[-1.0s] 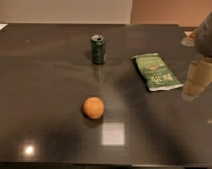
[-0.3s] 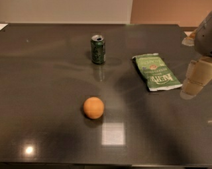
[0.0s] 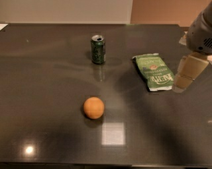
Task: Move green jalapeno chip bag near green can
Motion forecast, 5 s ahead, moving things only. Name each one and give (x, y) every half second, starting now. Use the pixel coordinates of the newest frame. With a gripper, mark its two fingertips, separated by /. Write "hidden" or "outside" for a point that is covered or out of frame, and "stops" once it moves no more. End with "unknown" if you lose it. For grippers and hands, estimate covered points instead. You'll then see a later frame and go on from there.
green jalapeno chip bag: (156, 72) (156, 72) (156, 72) (156, 72) (156, 72) (156, 72) (156, 72) (156, 72) (154, 74) (152, 72) (147, 68)
robot gripper: (177, 90)/(181, 42) (166, 80)/(180, 43) (158, 74)/(179, 46) (152, 74)/(178, 54) (147, 75)/(175, 59) (144, 74)/(173, 60) (142, 73)/(170, 61) (144, 73)/(167, 63) (147, 73)/(162, 66) (147, 70)/(155, 65) (144, 65)/(150, 62)

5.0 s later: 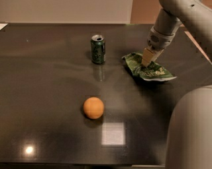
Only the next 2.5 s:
green jalapeno chip bag: (147, 68) (141, 63) (134, 59) (128, 57) (124, 55) (123, 59)
robot gripper: (144, 65)/(150, 62) (138, 61)/(145, 58) (132, 57)/(138, 54) (126, 55)/(132, 52) (122, 53)/(128, 50) (119, 53)/(128, 49)

